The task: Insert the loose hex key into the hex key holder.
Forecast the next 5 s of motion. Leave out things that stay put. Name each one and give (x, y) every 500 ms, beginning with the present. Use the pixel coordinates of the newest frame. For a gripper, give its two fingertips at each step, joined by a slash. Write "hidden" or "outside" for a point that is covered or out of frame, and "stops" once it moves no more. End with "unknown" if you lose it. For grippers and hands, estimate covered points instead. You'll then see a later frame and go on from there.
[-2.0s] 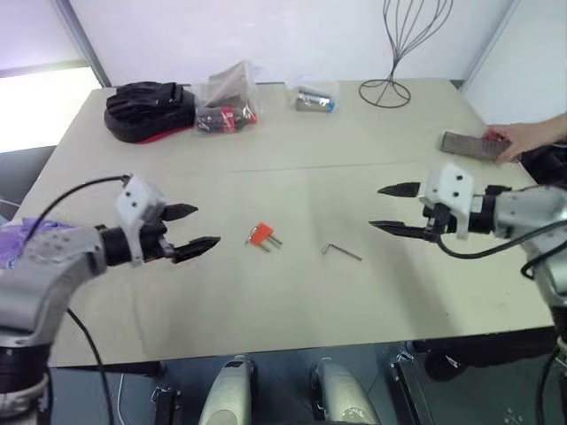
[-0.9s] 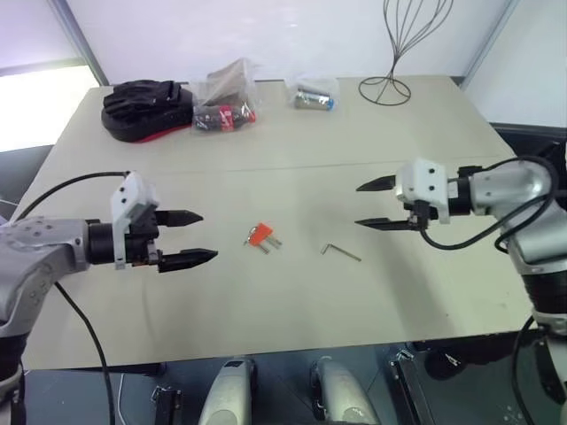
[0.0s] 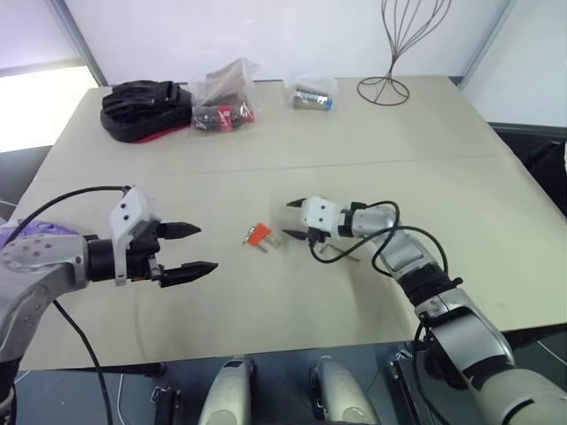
orange hex key holder: (260, 236) (256, 236) (249, 240) (245, 243) (244, 242) (259, 220) (262, 205) (265, 194) (267, 194) stops
left gripper: (201, 230)/(218, 264) (200, 229)/(218, 264) (200, 229)/(218, 263) (200, 229)/(219, 264) (198, 228)/(218, 262) (205, 219)/(225, 252) (234, 193)/(249, 224) (258, 171)/(271, 201) (261, 177)/(271, 199) (264, 184)/(271, 198) (266, 188)/(271, 197)
right gripper: (286, 205)/(282, 230) (274, 216)/(268, 243) (260, 226)/(256, 253) (254, 229)/(250, 254) (251, 233)/(249, 248) (265, 213)/(264, 226) (270, 198)/(270, 211) (274, 186)/(276, 198) (275, 185)/(277, 199) (277, 185)/(279, 200) (283, 184)/(285, 204)

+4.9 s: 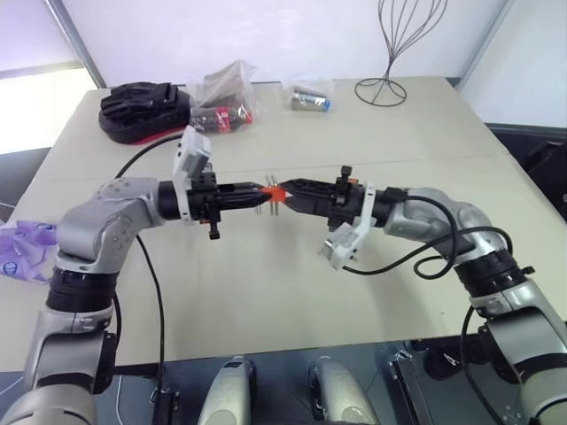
orange hex key holder: (270, 194) (270, 197) (269, 200) (265, 202) (266, 203) (266, 204) (268, 196) (270, 188) (272, 182) stops
L-shaped metal hex key: (338, 252) (338, 252) (338, 252) (339, 249) (342, 246) (344, 243) (321, 207) (299, 172) (281, 143) (275, 143) (274, 141)
left gripper: (266, 188)/(271, 197) (265, 191)/(271, 199) (264, 193)/(270, 201) (260, 197)/(266, 205) (261, 198)/(267, 206) (260, 199)/(267, 207) (262, 192)/(269, 199) (264, 184)/(271, 191) (265, 178)/(273, 184) stops
right gripper: (278, 184)/(280, 202) (303, 185)/(303, 215) (328, 186)/(327, 228) (344, 207)/(342, 239) (340, 222)/(336, 238) (335, 234)/(330, 237) (315, 195)/(311, 199) (295, 156)/(292, 161) (279, 125)/(276, 130) (273, 124)/(270, 129) (271, 122)/(268, 127)

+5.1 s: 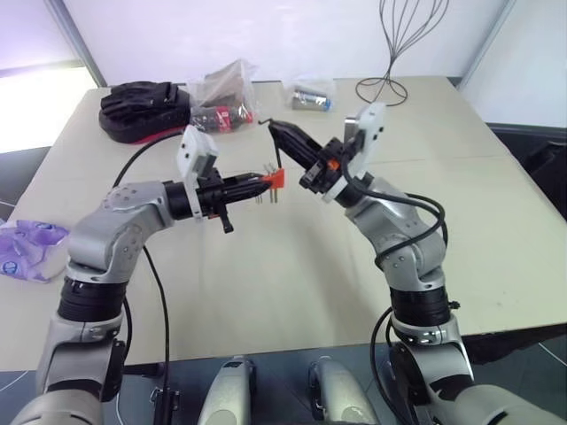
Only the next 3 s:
orange hex key holder: (272, 181) (275, 175) (274, 166) (272, 162) (272, 159) (286, 171) (334, 211)
L-shaped metal hex key: (274, 141) (277, 136) (278, 127) (278, 124) (278, 151) (293, 171) (341, 213)
left gripper: (265, 176)/(272, 183) (267, 170)/(275, 177) (266, 160)/(274, 167) (264, 156)/(272, 162) (263, 153)/(271, 160) (278, 165)/(287, 171) (328, 207)/(335, 212)
right gripper: (271, 121)/(268, 127) (275, 116)/(272, 121) (278, 107)/(275, 112) (278, 103)/(275, 108) (290, 119)/(267, 139) (363, 175)/(341, 199) (401, 184)/(379, 212)

